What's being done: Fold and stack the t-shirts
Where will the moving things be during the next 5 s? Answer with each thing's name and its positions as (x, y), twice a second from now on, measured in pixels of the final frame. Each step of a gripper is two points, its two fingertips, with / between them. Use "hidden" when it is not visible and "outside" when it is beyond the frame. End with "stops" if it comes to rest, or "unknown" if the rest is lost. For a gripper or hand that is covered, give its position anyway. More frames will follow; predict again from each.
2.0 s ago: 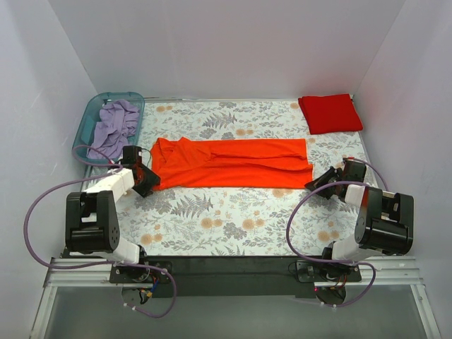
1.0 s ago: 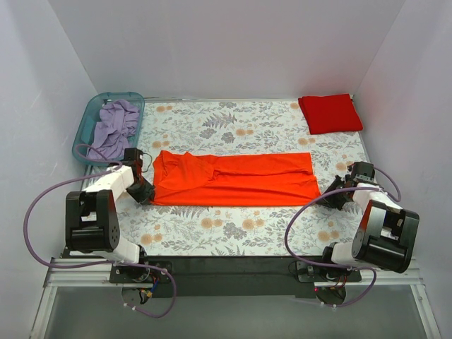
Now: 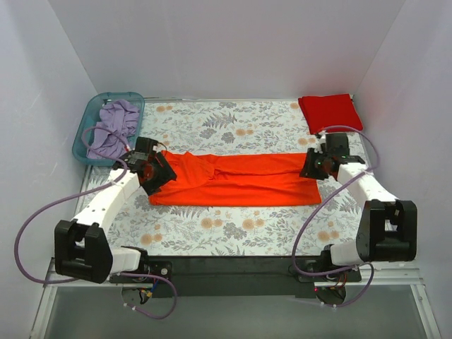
robot's left gripper: (160, 189)/(174, 179) (171, 201)/(185, 193) (168, 207)/(182, 200) (168, 207)/(181, 200) stops
robot's right gripper: (300, 175)/(305, 175) (277, 179)/(281, 177) (276, 185)/(280, 182) (278, 183)/(278, 183) (281, 179)/(281, 179) (285, 176)/(287, 176) (299, 179)/(301, 179) (307, 179)/(309, 180) (306, 167)/(308, 168) (296, 166)/(298, 166) (300, 173)/(303, 173)

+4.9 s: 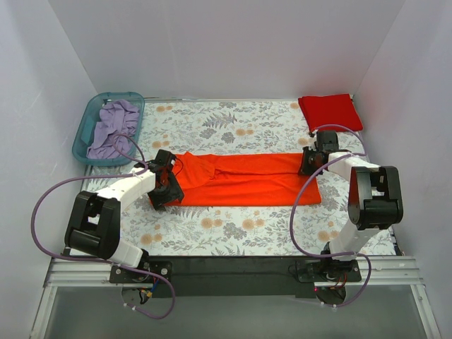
orange t-shirt: (234, 180) (234, 180) (234, 180) (234, 180) (232, 180) (231, 179) (237, 176) (243, 172) (250, 169) stops
robot's left gripper: (165, 209)/(179, 202) (165, 193)/(179, 186) (169, 172)/(181, 167) (172, 165)/(180, 160) (167, 167)/(176, 161) (166, 162)/(181, 153) (166, 199)/(181, 191) (179, 160)/(194, 154) (191, 143)/(210, 139) (190, 139)/(207, 133) (203, 162)/(218, 156)
robot's right gripper: (300, 173)/(302, 173) (296, 165)/(298, 165) (260, 163)/(262, 163) (235, 165)/(237, 165) (243, 168)/(245, 169) (266, 163)/(268, 163) (287, 192)/(290, 192) (281, 225)/(285, 225) (259, 213)/(263, 212) (273, 194)/(277, 193) (279, 212)/(282, 210)

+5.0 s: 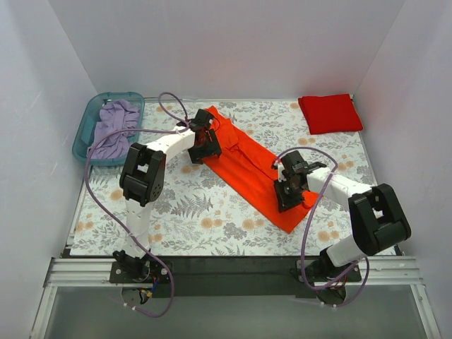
orange t-shirt: (250, 169) (248, 178) (246, 182) (246, 182) (237, 183) (232, 182) stops
robot's left gripper: (202, 163)/(218, 157) (203, 157)/(218, 153) (190, 154)/(205, 151) (200, 143)/(212, 141) (205, 138)/(216, 137) (207, 133)/(223, 132) (201, 104)/(221, 100) (191, 182)/(209, 177) (194, 228)/(210, 224) (193, 245)/(210, 241) (195, 249)/(210, 246)
robot's right gripper: (279, 211)/(283, 210) (243, 244)/(246, 242) (235, 214)/(238, 212) (253, 217)/(256, 214) (230, 229)/(233, 227) (221, 228)/(224, 225) (246, 213)/(250, 210) (265, 216)/(273, 213) (269, 238)/(276, 237) (265, 243)/(271, 242) (268, 244)/(268, 244)

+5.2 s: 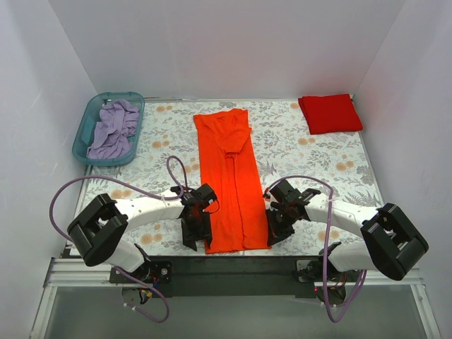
orange t-shirt: (232, 182) (232, 182) (232, 182) (232, 190) (230, 171) (229, 164) (228, 163) (228, 163) (228, 163) (228, 164) (226, 169)
robot's left gripper: (197, 250)/(210, 247) (205, 251)/(212, 249) (209, 253)/(211, 253) (207, 257)/(209, 257) (205, 195)/(207, 194) (201, 171)/(203, 170) (201, 170)/(203, 169) (196, 170)/(205, 166) (216, 191)/(220, 190) (215, 199)/(218, 198) (210, 208)/(214, 207)
robot's right gripper: (268, 244)/(268, 244) (268, 244)/(268, 244) (268, 245)/(268, 245) (272, 250)/(272, 250) (264, 188)/(264, 188) (262, 168)/(262, 168) (260, 166)/(260, 166) (258, 163)/(262, 162) (243, 175)/(244, 175) (239, 171)/(240, 170) (237, 147)/(237, 147)

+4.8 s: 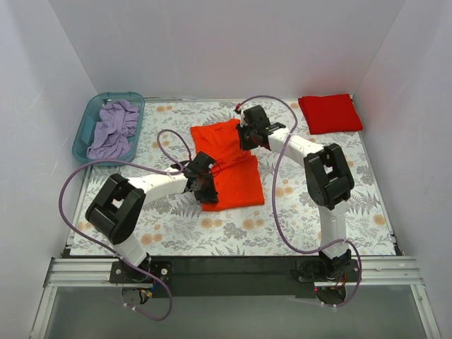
robot's left gripper: (214, 202)/(218, 201) (208, 211)/(212, 209) (208, 211)/(212, 210) (208, 212)/(212, 210) (203, 176)/(207, 173) (200, 171)/(202, 169) (190, 174)/(199, 168) (197, 215)/(201, 212) (182, 214)/(192, 207) (154, 184)/(175, 171) (155, 186)/(178, 175)
robot's right gripper: (241, 147)/(242, 147) (227, 176)/(228, 176) (214, 184)/(214, 184) (219, 147)/(220, 147) (232, 158)/(233, 158) (239, 172)/(239, 172) (242, 170)/(243, 170) (238, 212)/(239, 213) (245, 208)/(246, 208) (272, 169)/(285, 167) (279, 179)/(297, 177)

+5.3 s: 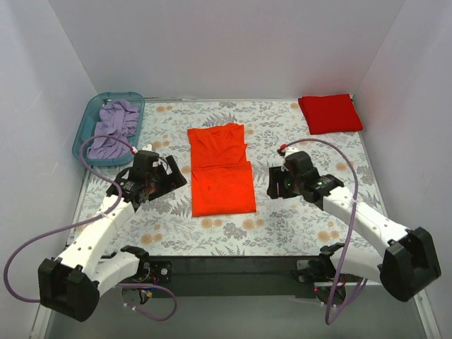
orange t-shirt: (221, 170) (221, 170) (221, 170) (221, 170) (221, 170) (221, 170) (222, 171) (225, 185) (232, 213) (231, 201) (230, 195)
robot's left gripper: (165, 191)/(186, 180) (180, 209)/(201, 200) (181, 212)/(202, 203) (180, 214)/(201, 206) (186, 215)/(200, 210) (190, 215)/(199, 213) (196, 214)/(198, 214) (203, 230)/(205, 230) (208, 240)/(210, 239) (199, 204)/(201, 203) (198, 178)/(200, 177)
robot's right gripper: (268, 192)/(281, 190) (252, 204)/(263, 202) (251, 209)/(258, 208) (251, 210)/(252, 210) (251, 210)/(251, 210) (251, 210)/(251, 210) (251, 210)/(251, 210) (263, 233)/(263, 233) (270, 238)/(271, 238) (264, 200)/(264, 200) (262, 175)/(262, 175)

